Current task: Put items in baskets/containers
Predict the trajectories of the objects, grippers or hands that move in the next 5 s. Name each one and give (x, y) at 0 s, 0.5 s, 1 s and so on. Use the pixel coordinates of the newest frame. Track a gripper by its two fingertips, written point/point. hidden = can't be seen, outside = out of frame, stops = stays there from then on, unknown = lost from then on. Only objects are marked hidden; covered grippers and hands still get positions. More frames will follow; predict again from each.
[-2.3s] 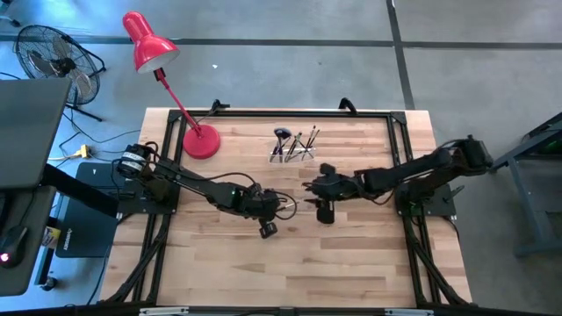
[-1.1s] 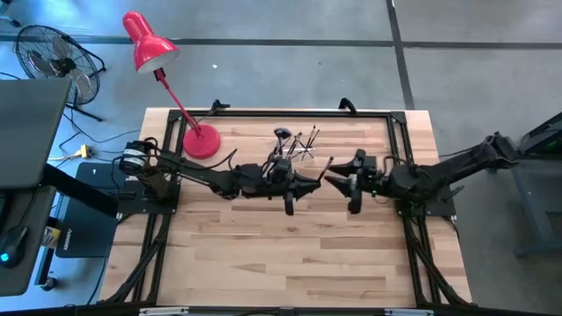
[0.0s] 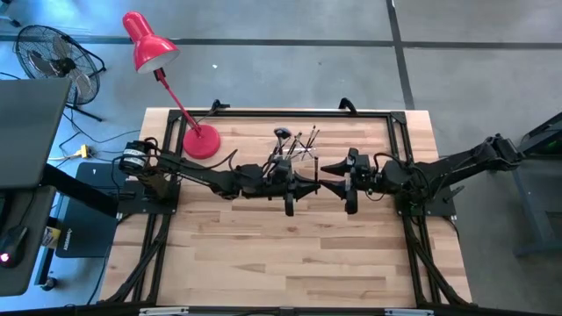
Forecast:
thin black makeup brush: (316, 176) (316, 178) (316, 180) (316, 181) (316, 182) (316, 182) (318, 180) (321, 176) (324, 172) (328, 157) (313, 146)
robot's left gripper: (320, 183)/(321, 184) (320, 185)/(321, 186) (320, 188)/(320, 189) (319, 190)/(319, 191) (319, 191)/(319, 192) (318, 190)/(319, 193) (317, 191)/(316, 193) (315, 184)/(314, 185) (316, 171)/(316, 174) (293, 146)/(295, 148) (259, 143)/(261, 145)
robot's right gripper: (320, 181)/(321, 170) (318, 177)/(319, 166) (316, 176)/(317, 165) (316, 176)/(316, 168) (316, 176)/(316, 175) (316, 177)/(316, 176) (316, 175)/(316, 174) (316, 174)/(316, 173) (323, 168)/(323, 167) (333, 155)/(333, 154) (308, 136)/(308, 136)

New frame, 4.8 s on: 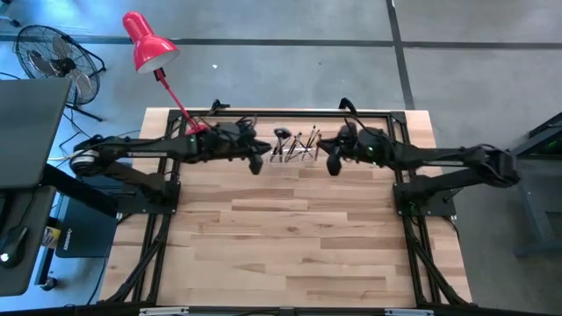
thin black makeup brush: (318, 147) (306, 143) stops
robot's left gripper: (271, 144)/(273, 146) (253, 141)/(254, 142) (252, 140)/(254, 141) (253, 140)/(254, 141) (253, 139)/(254, 141) (254, 141)/(254, 142) (258, 171)/(258, 171) (243, 185)/(243, 185) (233, 191)/(233, 191) (224, 180)/(224, 180) (222, 180)/(222, 180)
robot's right gripper: (317, 144)/(318, 143) (304, 133)/(305, 132) (304, 135)/(305, 134) (303, 140)/(306, 137) (309, 132)/(313, 126) (319, 132)/(322, 127) (315, 168)/(315, 168) (319, 181)/(319, 181) (318, 170)/(318, 170) (320, 164)/(320, 164) (320, 165)/(320, 165)

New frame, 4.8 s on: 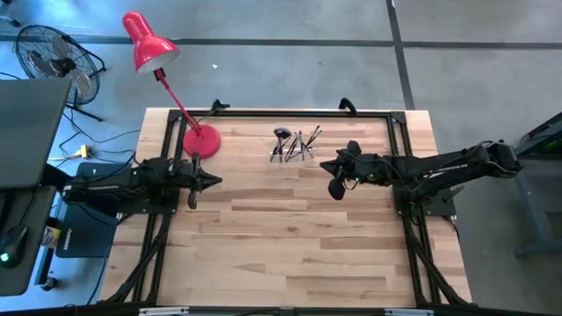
robot's right gripper: (320, 165)/(320, 165) (320, 169)/(320, 169) (321, 180)/(321, 180) (335, 184)/(335, 184) (348, 179)/(348, 179) (353, 182)/(353, 182) stops

